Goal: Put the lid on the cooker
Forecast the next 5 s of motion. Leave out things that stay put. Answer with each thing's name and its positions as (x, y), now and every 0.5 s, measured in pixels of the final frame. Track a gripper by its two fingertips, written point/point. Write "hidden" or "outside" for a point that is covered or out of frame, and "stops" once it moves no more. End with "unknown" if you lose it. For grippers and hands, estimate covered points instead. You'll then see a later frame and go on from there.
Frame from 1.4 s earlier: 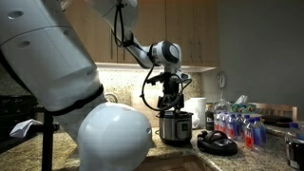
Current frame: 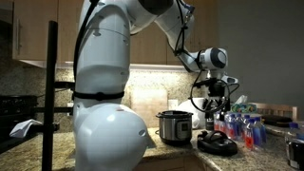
black cooker lid: (217, 143) (217, 143) (217, 143) (217, 143) (217, 143) (216, 143) (215, 142) (215, 142) (215, 142) (213, 142) (211, 141)
gripper: (221, 121)/(208, 119) (229, 130)/(216, 124) (218, 131)/(206, 125) (219, 131)/(207, 124) (230, 141)/(215, 131) (228, 149)/(215, 138) (224, 142)/(212, 131) (222, 133)/(211, 122) (214, 136)/(205, 124) (208, 134)/(202, 122) (207, 133)/(202, 125)

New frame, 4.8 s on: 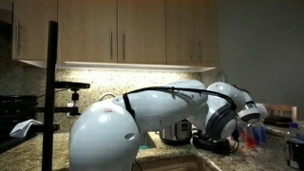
black cooker lid: (211, 142) (211, 141) (211, 141) (212, 140) (213, 142) (213, 145) (211, 149) (212, 151) (212, 151) (213, 151) hidden
gripper: (208, 133)/(202, 122) (204, 133)/(201, 128) (203, 133)/(201, 131) (204, 132)/(202, 130) (208, 136)/(206, 134) (209, 138)/(209, 136) (208, 140)/(207, 138) (207, 142)/(206, 140) (207, 142)/(206, 139) (207, 141)/(206, 138) (207, 133)/(206, 131)

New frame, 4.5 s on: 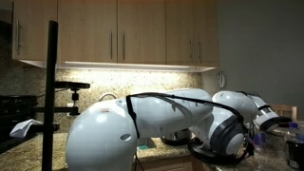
gripper: (207, 141)/(206, 139) (207, 134)/(206, 131) (207, 124)/(207, 121) (206, 118)/(205, 116) (204, 114)/(204, 112) (204, 109)/(203, 107) (207, 104)/(206, 102) (210, 100)/(209, 98) (205, 103)/(204, 100) (199, 100)/(198, 98) (192, 97)/(191, 95)

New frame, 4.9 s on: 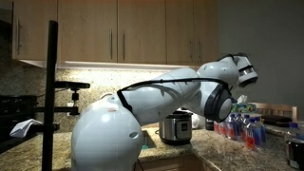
gripper: (193, 98)/(192, 95) (185, 97)/(184, 95) (175, 99)/(175, 96) (170, 100)/(169, 98) (167, 101)/(166, 98) (169, 101)/(168, 99) (171, 102)/(171, 100) stops

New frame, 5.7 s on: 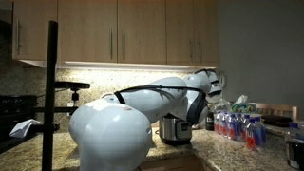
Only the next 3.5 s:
gripper: (173, 105)/(170, 96) (176, 104)/(173, 93) (185, 99)/(180, 88) (192, 92)/(185, 84) (200, 84)/(191, 77) (210, 78)/(200, 73) (221, 75)/(211, 72) (223, 74)/(214, 71)

